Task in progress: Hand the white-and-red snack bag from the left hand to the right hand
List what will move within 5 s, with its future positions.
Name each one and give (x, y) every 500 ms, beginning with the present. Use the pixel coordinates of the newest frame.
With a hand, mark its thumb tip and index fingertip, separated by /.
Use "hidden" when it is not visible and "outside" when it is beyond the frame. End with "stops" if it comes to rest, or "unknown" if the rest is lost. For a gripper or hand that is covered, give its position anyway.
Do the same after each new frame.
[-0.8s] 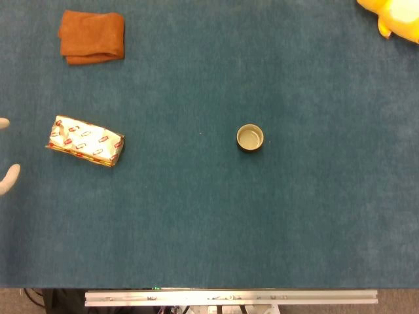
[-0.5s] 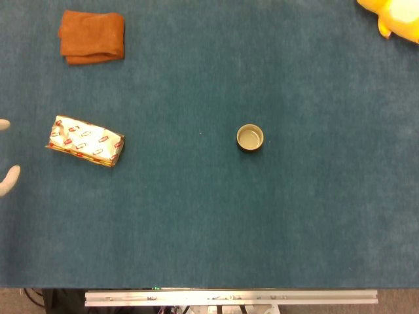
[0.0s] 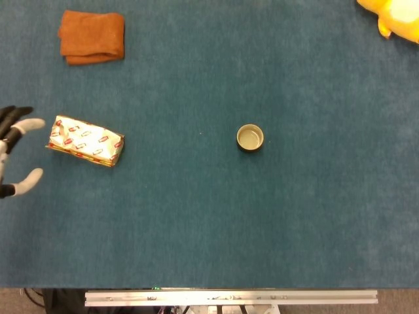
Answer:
white-and-red snack bag: (86, 141) (86, 141) (86, 141) (86, 141) (87, 142) (95, 148) (104, 145) (130, 147) (162, 153) (182, 158) (194, 162)
left robot hand: (40, 171)/(43, 122) (50, 166)/(66, 113) (44, 160)/(58, 107) (55, 159)/(67, 112) (65, 158)/(76, 119) (78, 158)/(81, 129) (88, 158)/(88, 129) (114, 161)/(115, 129) (143, 167)/(146, 134) (162, 174)/(165, 139) (175, 178)/(177, 143)
right robot hand: outside outside outside outside outside outside outside (402, 166)/(386, 100) (345, 171)/(313, 117) (289, 173)/(247, 129) (249, 175)/(201, 138)

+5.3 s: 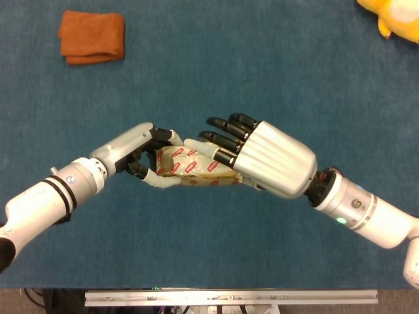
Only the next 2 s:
white-and-red snack bag: (199, 164) (200, 166) (200, 165) (204, 156) (232, 148)
left robot hand: (180, 180)/(182, 145) (180, 181)/(183, 145) (177, 178)/(179, 141) (165, 179)/(177, 132) (141, 164)/(151, 121)
right robot hand: (234, 176)/(186, 142) (225, 179)/(190, 158) (220, 175)/(195, 158) (227, 169)/(202, 150) (259, 163)/(234, 142)

